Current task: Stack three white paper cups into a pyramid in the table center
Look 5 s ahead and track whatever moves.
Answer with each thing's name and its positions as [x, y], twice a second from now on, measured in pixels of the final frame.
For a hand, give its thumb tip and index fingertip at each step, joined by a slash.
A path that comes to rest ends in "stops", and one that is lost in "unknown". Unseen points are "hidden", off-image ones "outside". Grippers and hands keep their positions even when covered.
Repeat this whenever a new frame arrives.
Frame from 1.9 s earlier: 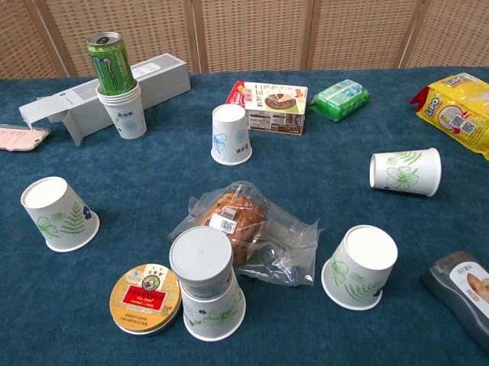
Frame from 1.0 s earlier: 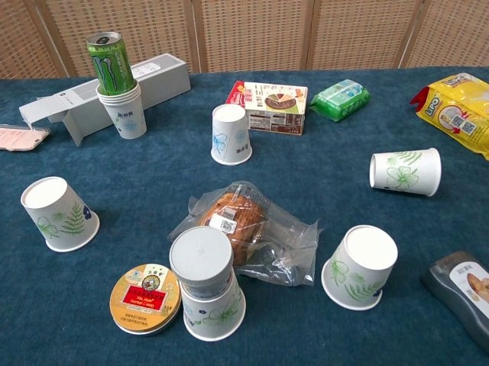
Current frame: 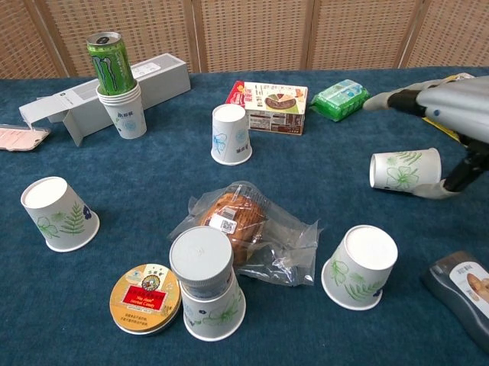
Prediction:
white paper cup with green leaf print: [406, 172] [406, 172] [406, 172] [406, 172] [406, 172] [406, 174] [384, 162] [360, 147] [347, 132] [346, 133] [348, 140]
right robot hand: [413, 190]/[365, 106] [408, 194]/[365, 119] [401, 199]/[365, 132] [396, 202]/[369, 139] [406, 204]/[385, 150] [400, 195]/[388, 155] [377, 181]/[370, 141] [351, 164]/[354, 121] [337, 148]/[350, 105] [335, 148]/[354, 107] [335, 153]/[355, 112]

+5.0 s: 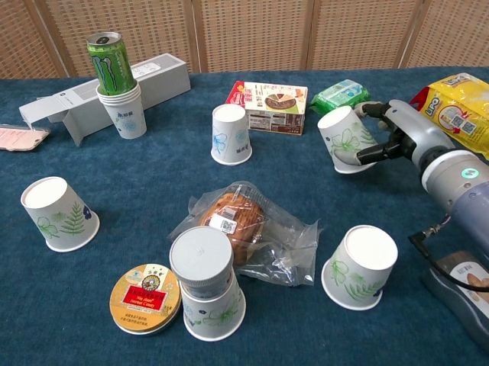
white paper cup with green leaf print: [348, 140] [363, 150] [372, 156] [372, 156] [373, 158] [368, 159] [368, 159] [331, 145] [288, 144] [278, 153] [275, 160]
right robot hand: [335, 153]/[355, 112] [345, 153]/[355, 112] [357, 150]/[359, 103] [372, 156]/[370, 93] [366, 167]/[360, 114] [361, 148]/[355, 121] [363, 146]/[358, 126] [324, 132]/[318, 111] [277, 132]/[272, 111] [265, 142]/[262, 121] [260, 152]/[257, 108]

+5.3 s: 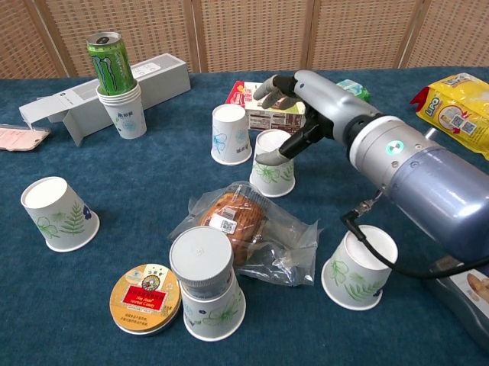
white paper cup with green leaf print: [60, 215] [60, 215] [60, 215] [60, 215] [60, 215] [60, 215] [60, 215] [60, 215] [70, 203] [86, 184] [151, 158]
left robot hand: outside outside outside outside outside outside outside [35, 231]/[84, 162] [61, 217]/[95, 168] [84, 196]/[102, 165] [151, 169]/[165, 138]
right robot hand: [257, 159]/[254, 97] [320, 111]/[321, 46] [405, 85]/[409, 18] outside outside outside outside outside outside outside outside

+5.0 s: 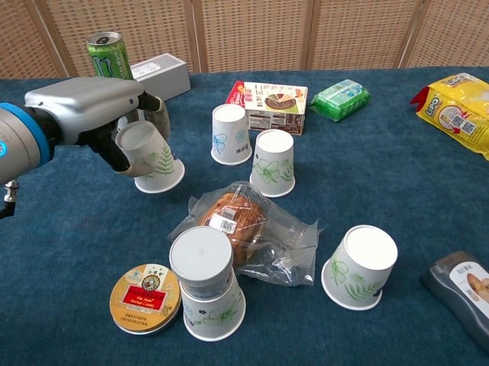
white paper cup with green leaf print: [151, 158] [192, 157] [209, 164] [215, 167] [215, 167] [215, 167] [215, 167] [216, 167] [218, 167] stops
white paper cup with blue flower print: [231, 135] [231, 135] [232, 132] [232, 132] [230, 134] [230, 134] [230, 134] [230, 134] [229, 134] [224, 130] [218, 109]
left robot hand: [151, 169]/[165, 138] [192, 169]/[205, 139] [208, 171]/[221, 136] [202, 164]/[223, 114] [182, 145]/[214, 84] [165, 127]/[209, 67] [178, 127]/[222, 71] [190, 135]/[236, 81] [200, 140]/[244, 93] [205, 133]/[233, 102] [203, 112]/[225, 79]

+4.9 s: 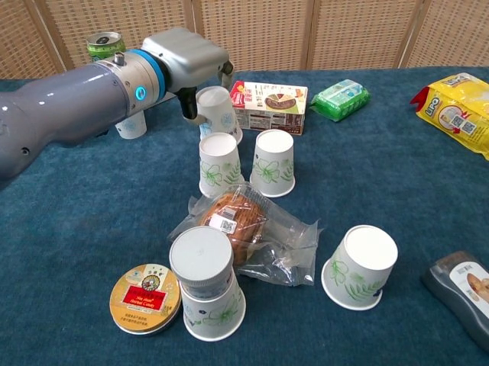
white paper cup with blue flower print: [219, 117] [215, 78] [253, 81] [255, 95] [246, 105] [247, 114] [252, 119] stops
left robot hand: [204, 120]/[226, 88] [198, 79]/[221, 43] [235, 82]/[258, 42] [236, 96]/[261, 55] [229, 106]/[253, 66] [230, 115]/[254, 76] [240, 120]/[264, 82] [228, 114]/[268, 59] [178, 82]/[227, 8] [67, 63]/[108, 0] outside

